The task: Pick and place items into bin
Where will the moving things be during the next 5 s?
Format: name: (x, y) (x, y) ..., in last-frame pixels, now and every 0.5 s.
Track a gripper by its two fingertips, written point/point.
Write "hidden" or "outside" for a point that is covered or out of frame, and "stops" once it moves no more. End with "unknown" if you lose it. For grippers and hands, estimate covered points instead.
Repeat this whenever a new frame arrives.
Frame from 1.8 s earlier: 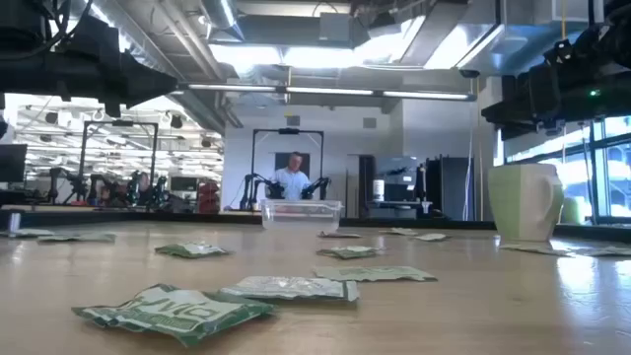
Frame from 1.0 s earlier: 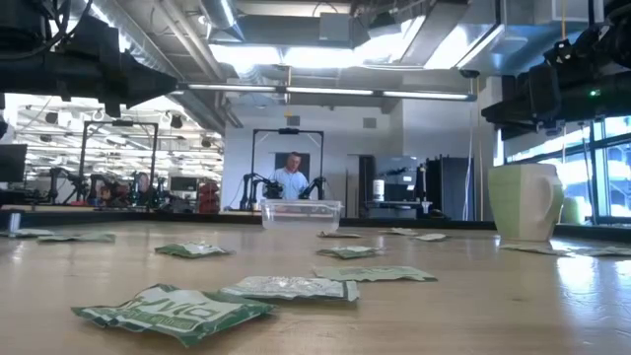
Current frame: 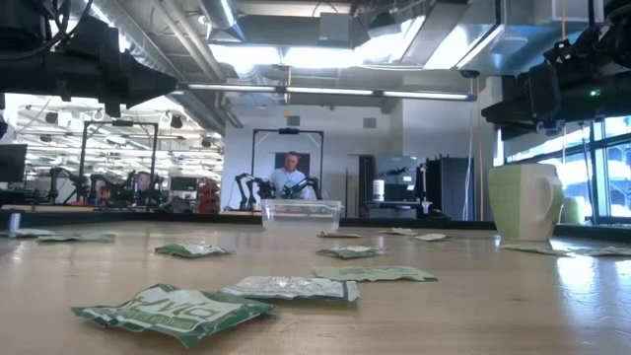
robot's right gripper: (480, 115)/(485, 120) (480, 115)/(485, 120) (480, 115)/(485, 120) (480, 110)/(484, 115) (477, 62)/(480, 70) (411, 102)/(420, 107) (389, 184)/(394, 185) (394, 213)/(399, 213) (396, 225)/(401, 224) (395, 225)/(400, 224) (397, 230)/(403, 230)

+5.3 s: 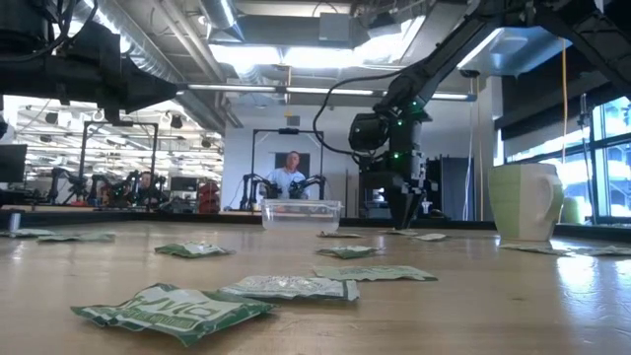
small pale green packet: (405, 232) (375, 213) (345, 195) (320, 182) (319, 192) (317, 203) (314, 220) stops
thin pale green packet: (396, 233) (396, 233) (396, 233) (396, 233) (396, 233) (396, 233) (396, 233) (396, 233) (396, 233) (399, 232) (372, 205)
robot's right gripper: (400, 236)/(404, 236) (402, 230)/(403, 230) (347, 186)/(348, 186) (313, 178)/(314, 178) (312, 191)/(312, 191) (312, 191)/(313, 191) (313, 192)/(315, 191) (380, 205)/(381, 204) (388, 225)/(389, 224) (387, 235)/(388, 235) (380, 212)/(380, 212)

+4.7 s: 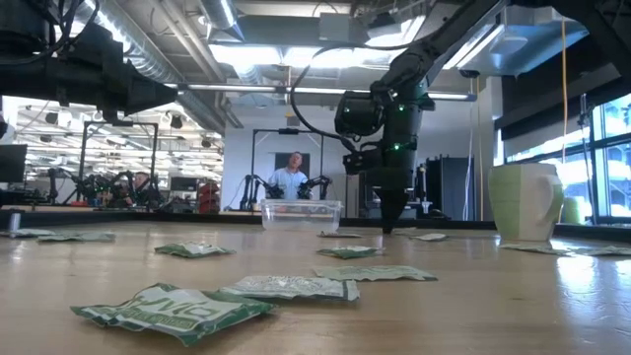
thin pale green packet: (400, 231) (353, 188) (330, 179) (323, 192) (315, 204) (312, 224) stops
robot's right gripper: (389, 235)/(389, 235) (356, 186)/(356, 186) (310, 171)/(311, 171) (309, 201)/(310, 201) (311, 196)/(314, 195) (351, 198)/(350, 198) (417, 194)/(415, 194) (411, 224)/(407, 223) (411, 224)/(409, 223) (412, 224)/(410, 223) (417, 226)/(415, 225)

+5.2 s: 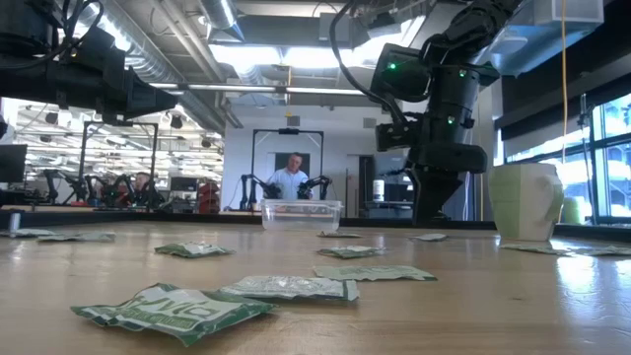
white and green packet: (430, 237) (430, 237) (403, 215) (370, 188) (347, 194) (325, 200) (309, 209) (304, 220) stops
flat pale packet: (339, 235) (339, 235) (339, 235) (339, 235) (339, 235) (339, 235) (339, 235) (339, 235) (339, 235) (337, 234) (325, 214)
robot's right gripper: (418, 226)/(415, 224) (418, 236)/(414, 233) (418, 241)/(416, 239) (356, 186)/(356, 185) (306, 143)/(306, 143) (308, 194)/(309, 194) (316, 178)/(318, 178) (358, 197)/(355, 197) (352, 223)/(349, 222) (352, 240)/(350, 238) (352, 237)/(352, 237)

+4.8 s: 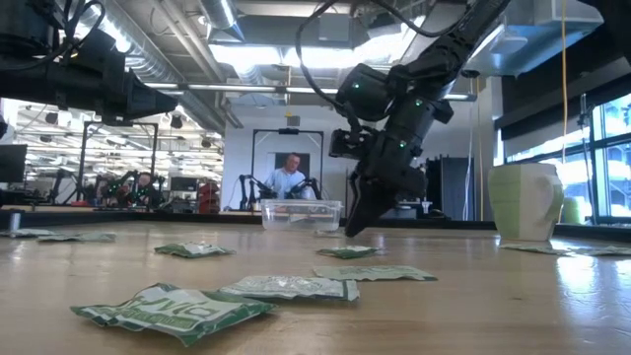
flat pale packet: (334, 233) (312, 185) (302, 171) (310, 204) (314, 224) stops
light green packet: (533, 249) (533, 249) (533, 249) (533, 249) (533, 249) (533, 249) (533, 249) (532, 247) (496, 221) (397, 152) (321, 119)
robot's right gripper: (353, 242)/(352, 241) (326, 191)/(326, 191) (315, 173)/(315, 173) (319, 205)/(319, 205) (329, 191)/(331, 191) (400, 146)/(397, 150) (489, 206)/(484, 205) (514, 253)/(509, 250) (510, 250)/(509, 250) (356, 131)/(356, 131) (313, 120)/(313, 120)

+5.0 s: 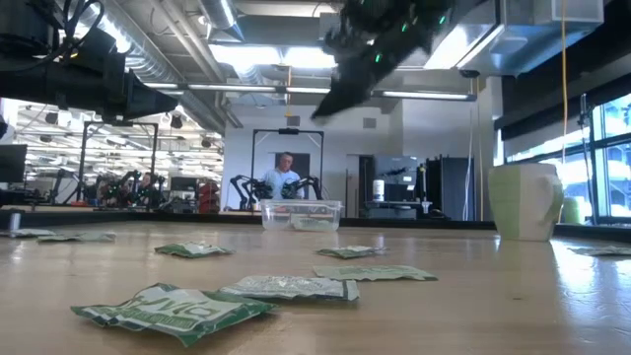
light green packet: (321, 119) (317, 189) (319, 205) (314, 223) stops
light green packet: (603, 251) (603, 251) (603, 251) (603, 251) (603, 251) (603, 251) (603, 251) (606, 246) (610, 238) (500, 141) (389, 146)
robot's right gripper: (313, 120)/(313, 120) (309, 186)/(309, 186) (311, 195)/(311, 195) (315, 177)/(317, 177) (392, 104)/(389, 111) (570, 147)/(570, 152) outside/(629, 237) outside outside (503, 164)/(503, 164) (335, 86)/(335, 86)

